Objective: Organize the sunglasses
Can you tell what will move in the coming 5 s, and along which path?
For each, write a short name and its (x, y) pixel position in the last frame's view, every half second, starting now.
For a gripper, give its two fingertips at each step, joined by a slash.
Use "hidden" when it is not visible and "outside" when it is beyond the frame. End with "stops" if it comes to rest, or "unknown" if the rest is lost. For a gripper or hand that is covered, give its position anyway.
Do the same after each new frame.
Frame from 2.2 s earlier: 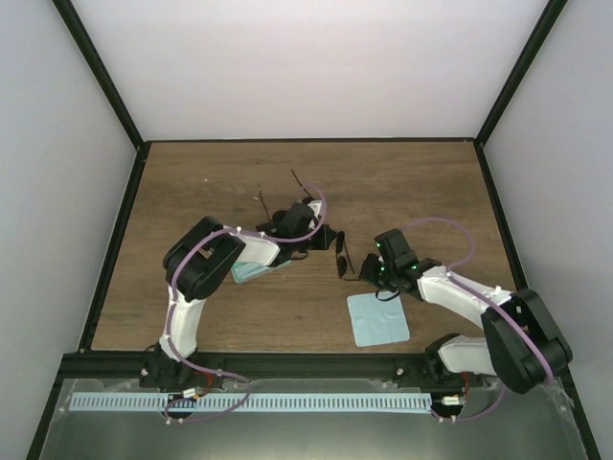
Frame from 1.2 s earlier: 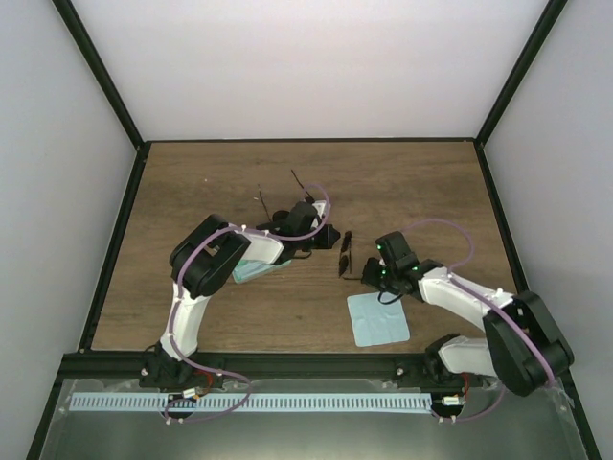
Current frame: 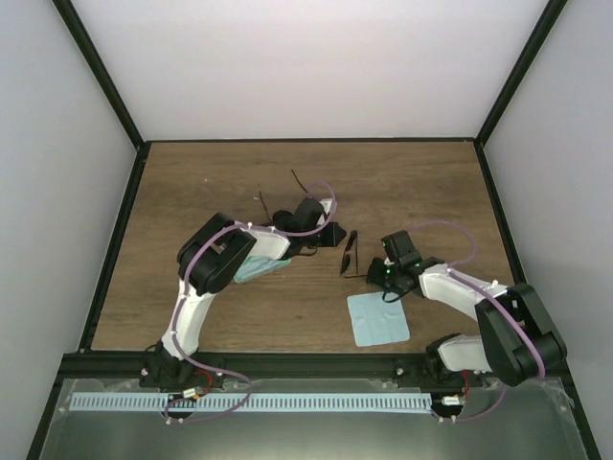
left gripper: (344, 237)/(346, 232) (350, 236)/(352, 231) (349, 234)/(352, 230) (344, 231)/(347, 226) (339, 228)/(343, 222) (321, 241)/(324, 234) (308, 250)/(311, 243) (306, 252)/(309, 246) (306, 253)/(309, 247) (307, 254)/(310, 248) (327, 245)/(331, 240)
right gripper: (367, 282)/(368, 277) (359, 267)/(362, 261) (352, 258)/(354, 251) (351, 254)/(350, 248) (349, 251)/(347, 245) (345, 250)/(343, 245) (342, 249)/(340, 244) (341, 250)/(339, 244) (343, 243)/(340, 237) (343, 235)/(340, 229) (366, 244)/(365, 229)

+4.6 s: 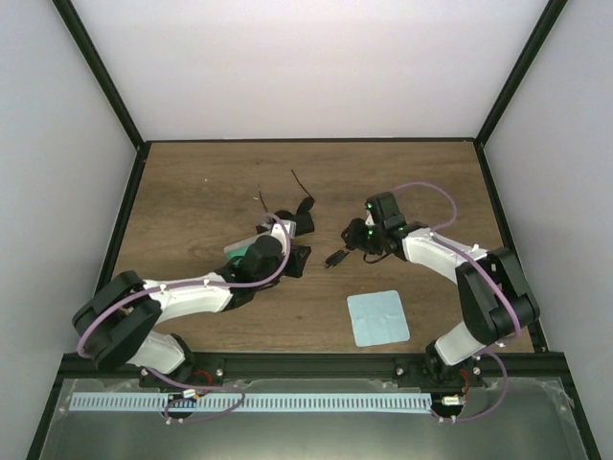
left gripper: (308, 253)/(311, 247) (334, 242)/(339, 237) (349, 238)/(354, 234) (346, 247)/(352, 243) (345, 249)/(350, 245) (343, 248)/(348, 243) (341, 247)/(346, 242) (339, 246)/(344, 241) (337, 245)/(342, 240) stops
right gripper: (345, 242)/(342, 236) (374, 244)/(373, 226) (391, 247)/(392, 222) (389, 250)/(390, 224) (386, 251)/(387, 226) (382, 250)/(383, 227) (378, 250)/(378, 227) (373, 249)/(374, 228) (369, 249)/(369, 229) (364, 248)/(365, 230) (360, 248)/(360, 231)

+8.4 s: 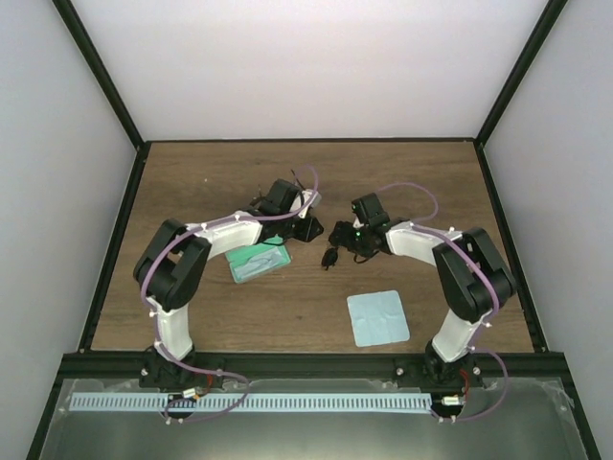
left gripper: (319, 235)/(324, 229) (314, 239)/(319, 233) (299, 241)/(302, 236) (293, 243)/(297, 239) (280, 250)/(284, 243) (271, 259)/(274, 248) (263, 257)/(266, 246) (255, 265)/(257, 254) (251, 274)/(251, 265) (247, 282)/(243, 270) (234, 275)/(224, 255)
right gripper: (330, 244)/(329, 237) (324, 237)/(320, 229) (320, 243)/(316, 238) (321, 247)/(317, 241) (321, 252)/(314, 247) (321, 254)/(311, 249) (323, 256)/(312, 250) (328, 261)/(319, 255) (332, 264)/(324, 257) (331, 260)/(327, 253) (324, 258)/(322, 250)

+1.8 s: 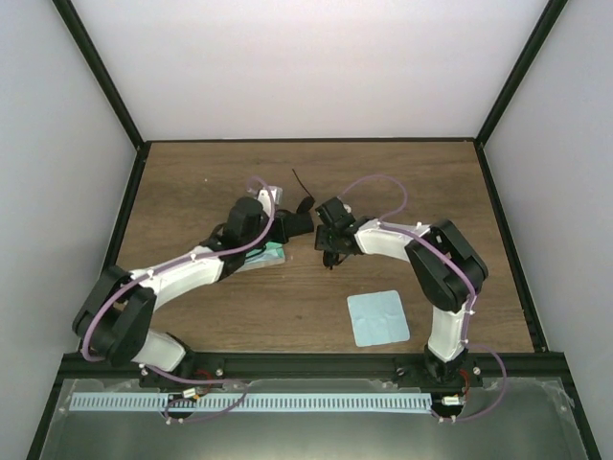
dark round-lens sunglasses: (331, 244) (331, 245) (331, 245) (333, 249) (334, 253) (334, 252) (328, 252) (329, 251) (332, 250) (335, 256) (333, 260)
glasses case with mint green lining: (254, 251) (254, 249) (254, 249) (254, 249) (254, 249) (255, 257) (254, 260) (254, 260) (254, 260) (273, 261) (294, 256)
left gripper: (284, 243)/(288, 240) (273, 261)/(276, 250) (266, 255)/(270, 244) (258, 262)/(260, 251) (250, 269)/(250, 259) (250, 280)/(248, 271) (237, 277)/(227, 257) (231, 273)/(224, 257) (226, 269)/(223, 259) (245, 282)/(245, 271) (270, 287)/(273, 279)
right gripper: (322, 251)/(315, 246) (321, 254)/(311, 249) (321, 254)/(309, 248) (326, 259)/(316, 253) (331, 264)/(324, 258) (332, 262)/(327, 255) (325, 259)/(323, 251) (326, 257)/(324, 249) (328, 255)/(326, 247) (330, 259)/(328, 252) (328, 262)/(326, 255)

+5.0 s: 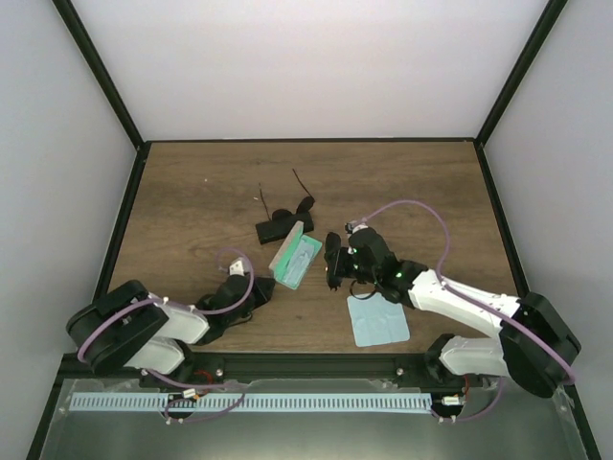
dark round-lens sunglasses: (332, 261) (322, 261) (305, 255) (298, 258) (298, 259) (299, 261) (300, 264) (304, 266) stops
left gripper: (272, 287)/(275, 280) (244, 269)/(242, 265) (239, 277)/(237, 273) (239, 276)/(237, 272) (238, 275)/(236, 271) (238, 273)/(236, 269) (238, 274)/(236, 271) (240, 275)/(238, 271) (241, 275)/(238, 271) (249, 274)/(242, 260) (268, 266)/(265, 252)
right gripper: (328, 263)/(326, 255) (317, 263)/(315, 256) (301, 259)/(300, 251) (295, 262)/(295, 254) (295, 264)/(295, 256) (294, 265)/(294, 256) (292, 264)/(289, 254) (296, 265)/(293, 255) (300, 265)/(299, 252) (309, 271)/(311, 261) (310, 279)/(311, 269)

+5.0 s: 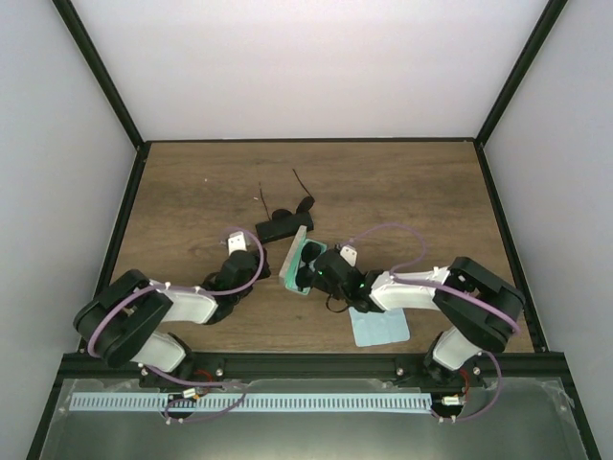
right gripper: (310, 280)/(311, 269) (296, 281)/(297, 271) (296, 281)/(297, 271) (290, 280)/(292, 270) (300, 273)/(302, 265) (303, 281)/(305, 271) (294, 282)/(295, 271) (297, 279)/(299, 269) (299, 278)/(301, 267) (297, 277)/(298, 266) (294, 275)/(295, 264)

